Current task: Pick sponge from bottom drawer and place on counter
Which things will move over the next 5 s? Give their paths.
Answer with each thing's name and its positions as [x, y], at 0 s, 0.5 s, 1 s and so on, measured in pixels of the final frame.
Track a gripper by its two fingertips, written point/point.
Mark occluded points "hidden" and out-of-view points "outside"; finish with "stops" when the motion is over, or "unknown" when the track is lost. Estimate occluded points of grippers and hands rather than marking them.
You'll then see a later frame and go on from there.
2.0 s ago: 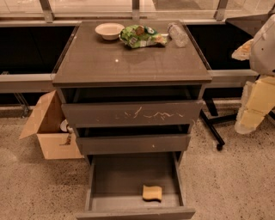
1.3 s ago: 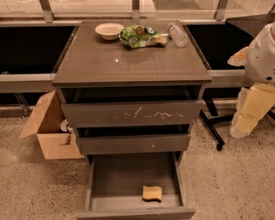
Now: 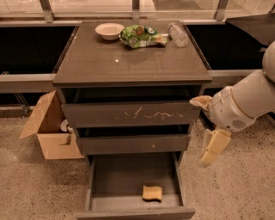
robot gripper: [190, 101]/[202, 165] [179, 117]/[196, 176] [172, 132]/[190, 188] [167, 145]/[186, 199] [163, 150]/[181, 203] [157, 157]/[176, 206] [150, 167]/[169, 211] [148, 173]/[165, 216] [147, 174]/[163, 215] [147, 173]/[160, 212] [147, 170]/[158, 208]

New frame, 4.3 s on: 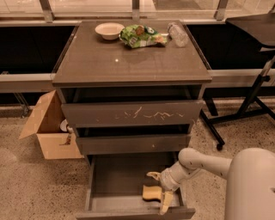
yellow sponge: [152, 193] [152, 193] [152, 193] [152, 193] [152, 193] [152, 193] [152, 193] [153, 195] [157, 195] [159, 193] [158, 190]
robot gripper: [147, 174]/[161, 214] [147, 171]/[159, 209] [147, 169]/[157, 205] [147, 168]/[155, 202] [147, 170]/[153, 204] [147, 173]/[152, 206] [147, 179]/[150, 204] [148, 186]/[151, 202] [151, 187]/[155, 203] [153, 186]/[157, 201] [152, 183]/[157, 198]

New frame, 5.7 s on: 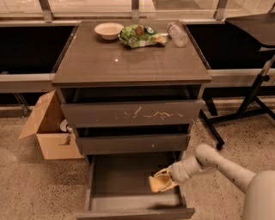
yellow sponge: [160, 183] [163, 175] [165, 170] [167, 164] [173, 151] [179, 138] [182, 132] [181, 119] [180, 93] [179, 70] [179, 57]
robot gripper: [154, 175]/[160, 191] [156, 167]/[163, 184] [157, 162]/[165, 179] [159, 156]/[167, 173] [164, 142]/[174, 159] [169, 129]/[180, 146] [171, 123]/[182, 141] [171, 110]/[181, 128] [170, 83]/[180, 102] [169, 60]/[179, 79] [169, 47]/[177, 67]

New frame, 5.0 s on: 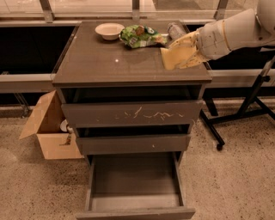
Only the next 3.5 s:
yellow sponge: [179, 57] [175, 52] [172, 45] [168, 44] [168, 44] [170, 45] [172, 44] [169, 59]
robot gripper: [169, 47]/[177, 67] [166, 42]/[172, 63] [165, 34]/[167, 56] [163, 32]/[162, 54] [165, 33]/[162, 53] [167, 34]/[164, 53] [170, 34]/[165, 52] [171, 26]/[165, 61]

